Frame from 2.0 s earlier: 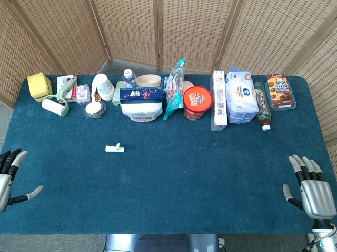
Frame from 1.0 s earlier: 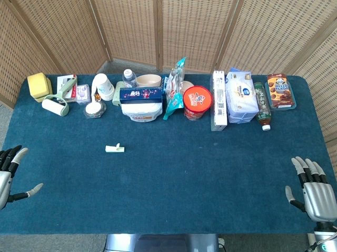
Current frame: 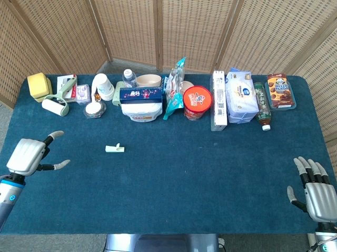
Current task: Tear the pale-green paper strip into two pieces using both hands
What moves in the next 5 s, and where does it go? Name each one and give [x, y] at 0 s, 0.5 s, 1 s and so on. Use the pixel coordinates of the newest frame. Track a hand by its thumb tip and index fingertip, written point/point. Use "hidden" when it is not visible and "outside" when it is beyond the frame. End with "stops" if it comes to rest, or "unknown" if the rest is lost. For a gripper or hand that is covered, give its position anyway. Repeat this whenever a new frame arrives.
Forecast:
left robot hand: [69, 161]/[64, 133] [78, 154]/[77, 138] [81, 153]/[87, 138] [90, 153]/[96, 140] [99, 154]/[104, 143] [106, 154]/[110, 144] [107, 154]/[111, 145] [108, 153]/[110, 145] [109, 153]/[111, 145] stops
right robot hand: [289, 186]/[294, 159] [290, 186]/[296, 158] [292, 185]/[298, 157] [294, 186]/[301, 158] [297, 188]/[304, 160] [300, 189]/[309, 162] [301, 190]/[311, 162] [302, 190]/[312, 163] [303, 191]/[313, 164] [305, 192]/[315, 164] [306, 192]/[316, 165]

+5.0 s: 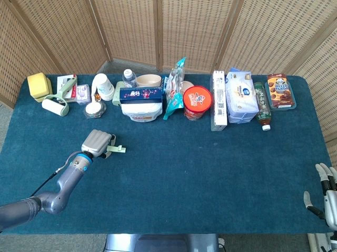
pale-green paper strip: [116, 149] [114, 148] [109, 150] [106, 154] [106, 158] [112, 162] [131, 169] [141, 170] [140, 169] [140, 166] [143, 167]
curled pale-green paper slip: [117, 149] [115, 148] [110, 149] [107, 154] [107, 158] [113, 163] [132, 169] [142, 171] [142, 169] [142, 167] [144, 168]
left robot hand: [110, 152]/[112, 146] [107, 151]/[109, 145] [103, 152]/[104, 146] [99, 156]/[101, 150] [99, 160]/[102, 153] [105, 163]/[108, 158] [124, 168]/[128, 163] [134, 169]/[138, 164] [133, 167]/[137, 163] [133, 165]/[137, 161] [136, 166]/[140, 162]
right robot hand: [306, 192]/[316, 165] [303, 189]/[313, 162] [296, 184]/[306, 157] [288, 179]/[296, 152] [280, 176]/[288, 150] [270, 174]/[276, 148] [249, 171]/[250, 147] [226, 171]/[223, 151] [215, 169]/[213, 153] [207, 172]/[207, 161] [202, 173]/[201, 162]

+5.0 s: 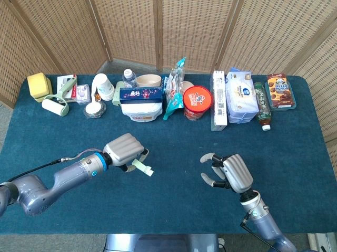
pale-green paper strip: [143, 167] [145, 168] [152, 169] [160, 171] [163, 172] stops
curled pale-green paper slip: [144, 168] [147, 169] [154, 170] [162, 171] [165, 172] stops
left robot hand: [136, 166]/[140, 162] [138, 166]/[143, 162] [145, 168]/[149, 164] [153, 169]/[157, 165] [156, 169]/[160, 165] stops
right robot hand: [202, 173]/[201, 162] [196, 176]/[197, 169] [189, 175]/[190, 165] [185, 176]/[184, 166] [179, 178]/[178, 168] [174, 178]/[173, 169] [173, 176]/[172, 168] [172, 175]/[172, 169] [172, 175]/[171, 171] stops

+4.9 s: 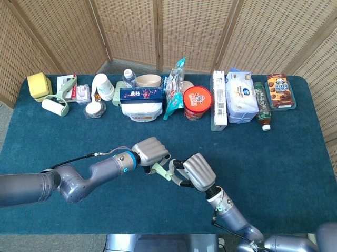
pale-green paper strip: [162, 172] [162, 172] [162, 171] [160, 170] [156, 167] [151, 164] [143, 160] stops
curled pale-green paper slip: [165, 172] [165, 172] [165, 172] [166, 172] [170, 171] [182, 169] [196, 171] [206, 173] [215, 168] [218, 166] [219, 165]
left robot hand: [156, 170]/[160, 165] [156, 170]/[160, 165] [155, 170]/[160, 165] [153, 168]/[158, 164] [150, 166]/[154, 162] [144, 163]/[147, 159] [136, 160]/[140, 155] [136, 159]/[139, 154] [137, 159]/[140, 155] [140, 161]/[145, 152] [143, 161]/[150, 143]
right robot hand: [171, 175]/[171, 173] [170, 175]/[171, 173] [170, 175]/[170, 173] [173, 173]/[174, 172] [178, 171]/[180, 170] [187, 169]/[189, 167] [201, 171]/[203, 170] [208, 172]/[209, 169] [211, 171]/[205, 156] [213, 170]/[205, 150] [214, 169]/[207, 148]

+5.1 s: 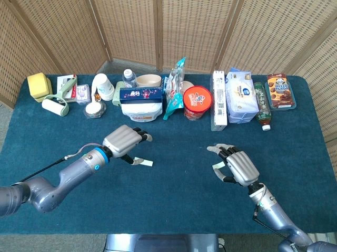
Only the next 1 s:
left robot hand: [144, 160]/[151, 141] [117, 157]/[122, 134] [70, 163]/[67, 139]
right robot hand: [214, 169]/[207, 148] [223, 166]/[216, 142] [243, 164]/[240, 139]

